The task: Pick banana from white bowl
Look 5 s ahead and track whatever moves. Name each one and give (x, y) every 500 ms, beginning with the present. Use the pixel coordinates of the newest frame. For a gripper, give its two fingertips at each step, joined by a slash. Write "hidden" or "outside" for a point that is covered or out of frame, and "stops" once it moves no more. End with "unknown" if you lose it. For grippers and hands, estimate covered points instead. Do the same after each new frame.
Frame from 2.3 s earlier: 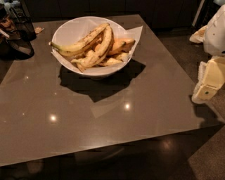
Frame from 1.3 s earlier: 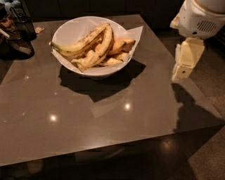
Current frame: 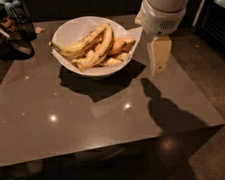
robot gripper: (155, 74)/(136, 22) (148, 74)/(122, 26) (145, 72)/(117, 24) (140, 67)/(110, 20) (131, 64)/(97, 22) (124, 61)/(88, 23) (116, 58)/(85, 27) (110, 56)/(85, 32) (107, 57)/(84, 36) (104, 59)/(86, 42) (104, 61)/(87, 46)

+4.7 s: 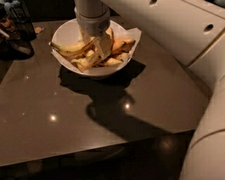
yellow spotted banana: (99, 51) (99, 51) (99, 51) (99, 51) (99, 52) (100, 53) (100, 54) (102, 53) (106, 51) (106, 50) (104, 50)
robot gripper: (104, 59)/(86, 44) (104, 62)/(87, 48) (104, 64)/(87, 52) (104, 66)/(88, 55) (102, 67)/(90, 58) (102, 67)/(93, 59) (103, 67)/(94, 59) (105, 66)/(96, 57) (110, 64)/(102, 55) (110, 63)/(102, 54) (109, 64)/(100, 53)

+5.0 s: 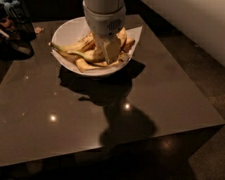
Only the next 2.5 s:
yellow spotted banana: (104, 50) (102, 49) (97, 49) (88, 54) (70, 71) (58, 82)
robot gripper: (109, 64)/(100, 53) (108, 64)/(99, 53) (103, 64)/(94, 53) (95, 70)/(85, 57) (80, 86)/(69, 73) (69, 98)/(58, 84)

